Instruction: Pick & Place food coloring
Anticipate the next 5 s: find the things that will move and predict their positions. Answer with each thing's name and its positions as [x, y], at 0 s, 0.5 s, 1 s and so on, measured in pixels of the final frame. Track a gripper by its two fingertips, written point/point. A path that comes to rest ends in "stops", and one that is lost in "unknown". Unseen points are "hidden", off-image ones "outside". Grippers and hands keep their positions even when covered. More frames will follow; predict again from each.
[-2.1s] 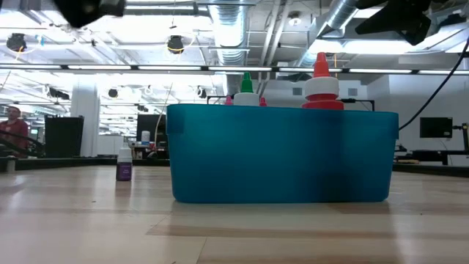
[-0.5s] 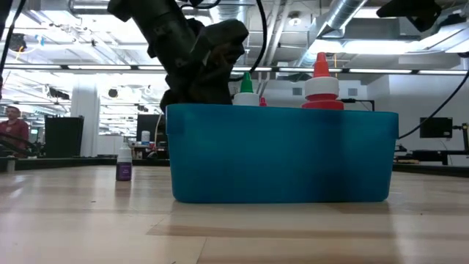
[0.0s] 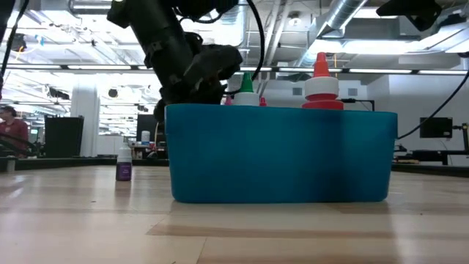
robot's left gripper: [221, 151]/[225, 150] [222, 154]/[227, 153] [221, 154]/[229, 153] [221, 145]/[233, 141] [208, 78]/[218, 63] [148, 77]/[156, 69] [129, 122]/[134, 117] [100, 122]/[103, 115] [99, 119]/[100, 113] [111, 121]/[112, 116] [114, 127]/[114, 123]
robot's right gripper: outside/[377, 14] outside/[377, 13] outside/[377, 13] outside/[377, 13] outside/[377, 14] outside/[390, 13] outside/[415, 12] [447, 1]/[431, 26] [436, 13]/[423, 36] [453, 20]/[437, 43] [428, 14]/[414, 38]

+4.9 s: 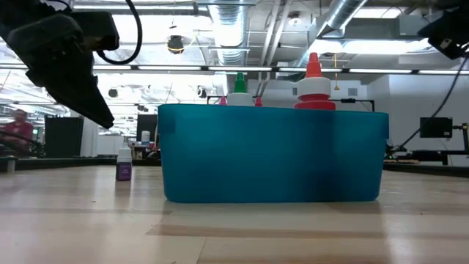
robot's left gripper: [114, 127]/[114, 123] [108, 141]/[109, 137] [113, 144]/[113, 138] [124, 141]/[125, 133] [124, 147]/[127, 142] [123, 152]/[127, 146] [125, 174]/[130, 173] [124, 177]/[132, 176] [128, 173]/[135, 173] [130, 176]/[133, 175] [140, 165]/[143, 163]
robot's right gripper: [436, 10]/[421, 34] [392, 22]/[381, 43] [380, 34]/[372, 52] [393, 30]/[383, 50] stops

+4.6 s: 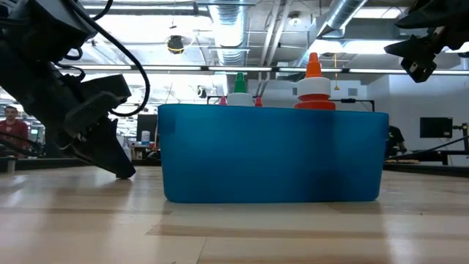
teal plastic bin: [273, 153] [273, 153] [273, 153] [273, 153] [273, 153] [272, 153] [272, 153] [271, 153] [263, 153] [249, 153] [243, 153]
large red bottle: [314, 131] [314, 131] [314, 131] [314, 131] [314, 131] [314, 131] [314, 131] [313, 131] [307, 131] [294, 131] [288, 131]
green-capped bottle: [240, 136] [240, 136] [240, 136] [240, 136] [240, 136] [240, 136] [240, 136] [239, 136] [232, 136] [221, 136] [218, 136]
robot's left gripper: [131, 176]/[133, 175] [149, 148]/[151, 145] [193, 58]/[196, 53] [217, 107]/[221, 104] [222, 121]/[226, 117] [215, 133]/[220, 130] [223, 144]/[227, 140] [217, 148]/[221, 145] [214, 150]/[220, 145] [213, 152]/[222, 143] [208, 151]/[219, 142]

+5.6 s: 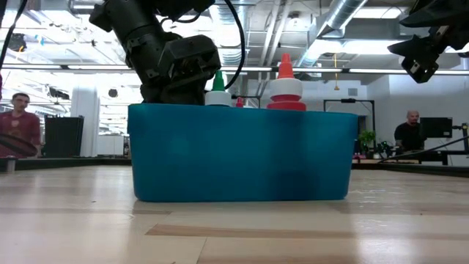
robot's left gripper: [199, 150]/[209, 143] [198, 150]/[211, 142] [202, 140]/[218, 130] [203, 80]/[219, 72] [211, 10]/outside outside outside outside outside outside [215, 13]/outside
robot's right gripper: [399, 28]/[387, 50] [399, 28]/[388, 50] [399, 28]/[388, 50] [399, 28]/[388, 50] [399, 29]/[388, 51] [400, 33]/[389, 55] [403, 40]/[392, 61] [414, 19]/[397, 43] [415, 21]/[397, 45] [423, 16]/[403, 41] [423, 16]/[403, 41]

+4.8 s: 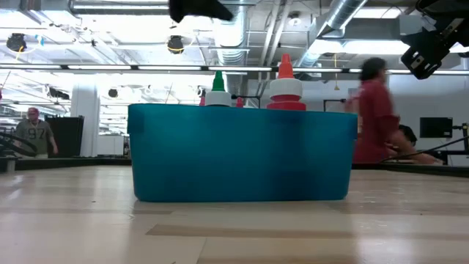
robot's left gripper: [238, 18]/outside [177, 13]/outside [139, 33]/[140, 13] [121, 44]/[117, 22] [114, 54]/[108, 33] [116, 62]/[110, 42] [120, 77]/[115, 58] stops
robot's right gripper: [423, 16]/[403, 41] [423, 16]/[403, 41] [420, 18]/[401, 42] [417, 14]/[398, 38] outside/[414, 10] outside outside/[412, 14] outside/[412, 11] [436, 15]/[407, 41] [429, 25]/[401, 47] [429, 27]/[401, 48]

